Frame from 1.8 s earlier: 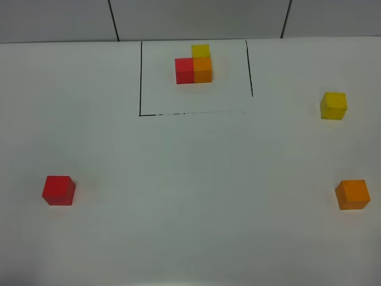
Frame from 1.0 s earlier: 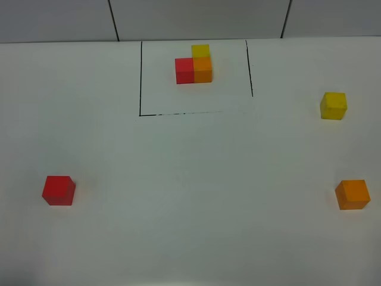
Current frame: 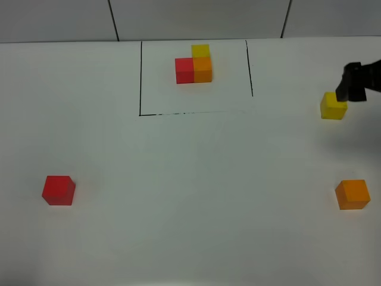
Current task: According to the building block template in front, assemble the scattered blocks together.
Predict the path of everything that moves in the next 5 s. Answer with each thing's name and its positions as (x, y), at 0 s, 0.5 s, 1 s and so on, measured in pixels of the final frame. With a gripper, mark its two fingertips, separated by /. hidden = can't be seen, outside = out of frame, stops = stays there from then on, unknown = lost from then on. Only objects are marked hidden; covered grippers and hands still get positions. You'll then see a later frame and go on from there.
yellow cube: (333, 105) (333, 105) (333, 105) (333, 105) (333, 105) (325, 108) (253, 138) (208, 152) (199, 146) (198, 149) (199, 150)
right gripper: (340, 99)/(380, 99) (318, 93)/(370, 91) (313, 108)/(361, 105) (312, 108)/(356, 105) (318, 110)/(348, 107) (313, 111)/(336, 101) (248, 147)/(257, 130) (208, 165)/(208, 144) (201, 159)/(198, 138) (199, 161)/(197, 141) (199, 163)/(199, 142)

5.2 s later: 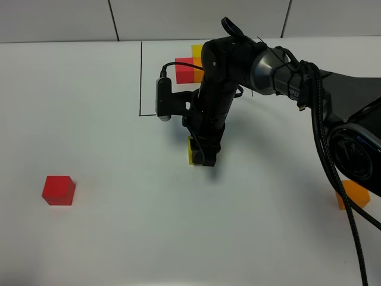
orange cube: (352, 194) (352, 194) (352, 194) (352, 194) (352, 194) (352, 194) (352, 194) (352, 194) (341, 194) (295, 189) (228, 180)
right gripper: (198, 163)/(199, 142) (197, 162)/(199, 141) (200, 165)/(201, 136) (239, 154)/(251, 129) (289, 138)/(316, 122) (306, 165)/(337, 151) (323, 191)/(358, 179) (333, 204)/(369, 195) (326, 203)/(356, 197) (283, 197)/(310, 195) (216, 189)/(241, 187)

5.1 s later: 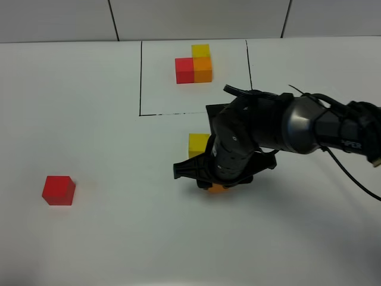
orange cube: (217, 178) (204, 174) (199, 170) (201, 167) (201, 166) (201, 165) (203, 164) stops
right gripper: (205, 188)/(230, 185) (191, 182)/(217, 181) (186, 178)/(213, 178) (188, 176)/(214, 175) (188, 175)/(214, 175) (188, 175)/(215, 174) (190, 173)/(216, 173) (185, 171)/(225, 167) (186, 161)/(241, 152) (230, 126)/(285, 116) (323, 94)/(368, 93)

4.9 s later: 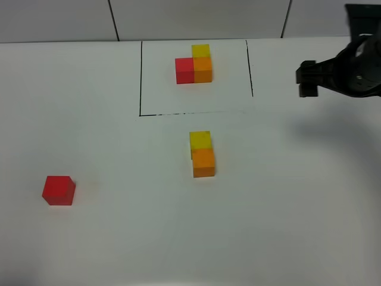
right gripper: (304, 96)/(360, 94) (355, 91)/(380, 91) outside outside outside outside outside outside outside outside outside

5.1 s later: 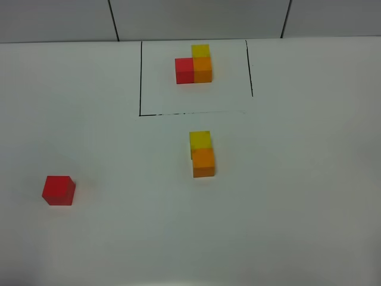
left gripper: outside outside outside outside outside (16, 192)/(0, 195) (43, 192)/(0, 194) (58, 185)/(7, 186) (68, 183)/(19, 184) (72, 195)/(26, 196) (73, 203)/(34, 204)

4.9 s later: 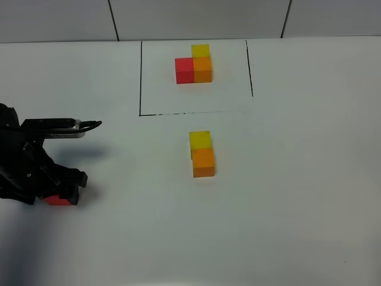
red cube: (59, 191) (70, 184) (109, 169) (148, 164) (167, 162) (170, 164) (176, 165) (181, 164) stops
left gripper: (76, 203)/(32, 204) (77, 197)/(57, 190) (110, 183)/(102, 162) (146, 177)/(144, 156) (163, 176)/(163, 154) (167, 178)/(167, 156) (171, 178)/(172, 156) (176, 177)/(176, 155) stops

